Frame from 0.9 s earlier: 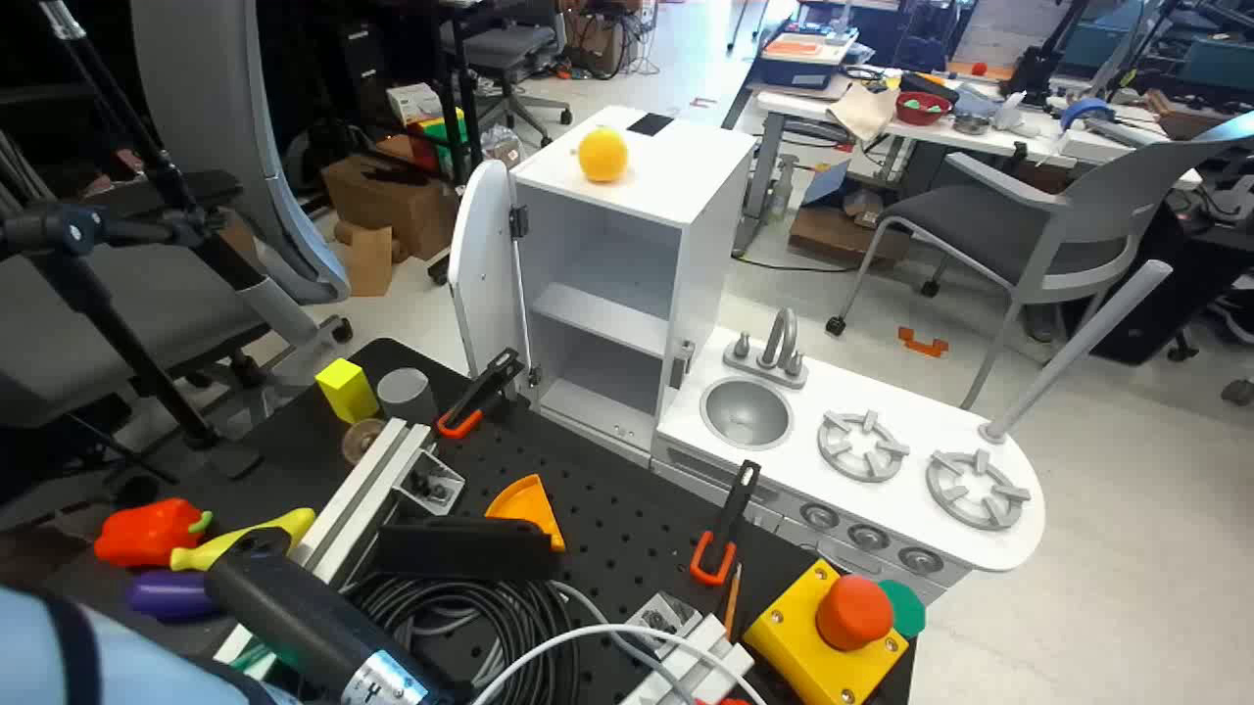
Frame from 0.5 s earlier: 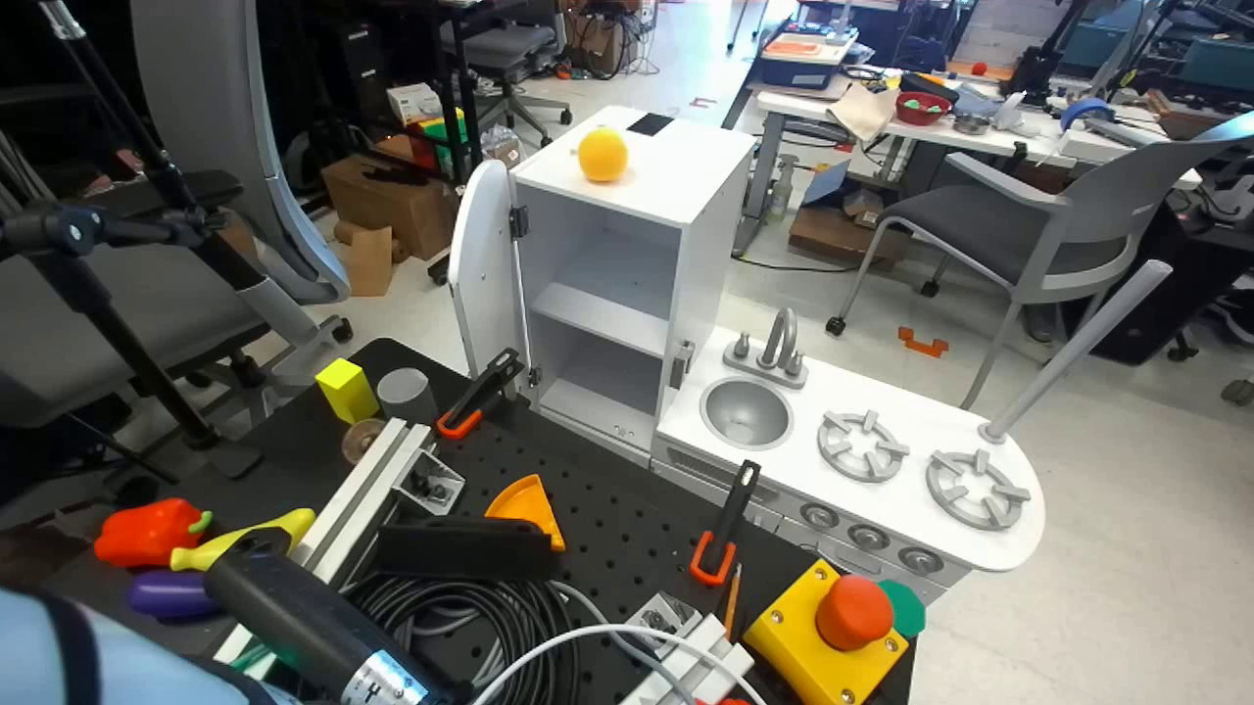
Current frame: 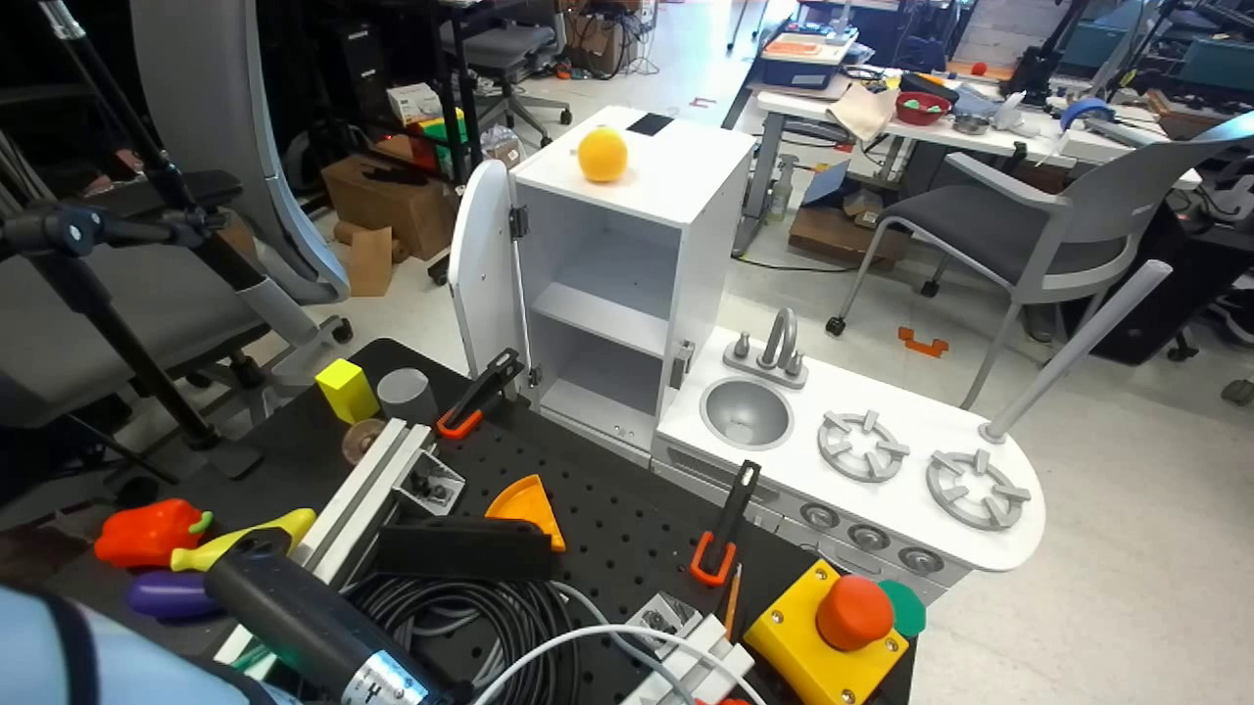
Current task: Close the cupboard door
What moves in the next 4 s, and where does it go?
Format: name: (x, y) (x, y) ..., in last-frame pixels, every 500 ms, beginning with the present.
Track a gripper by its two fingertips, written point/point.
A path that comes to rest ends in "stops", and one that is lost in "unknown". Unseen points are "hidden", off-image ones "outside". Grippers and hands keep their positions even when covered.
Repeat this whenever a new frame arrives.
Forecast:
white toy cupboard door: (488, 280) (488, 280) (488, 280) (488, 280) (529, 296) (577, 307) (584, 306) stops
gripper: outside (501, 94)/(420, 44) (482, 193)/(427, 156) (472, 228)/(433, 203) (523, 221)/(489, 207) (588, 206)/(554, 200) (650, 189)/(614, 188) (659, 169)/(619, 169) (655, 116)/(608, 119)

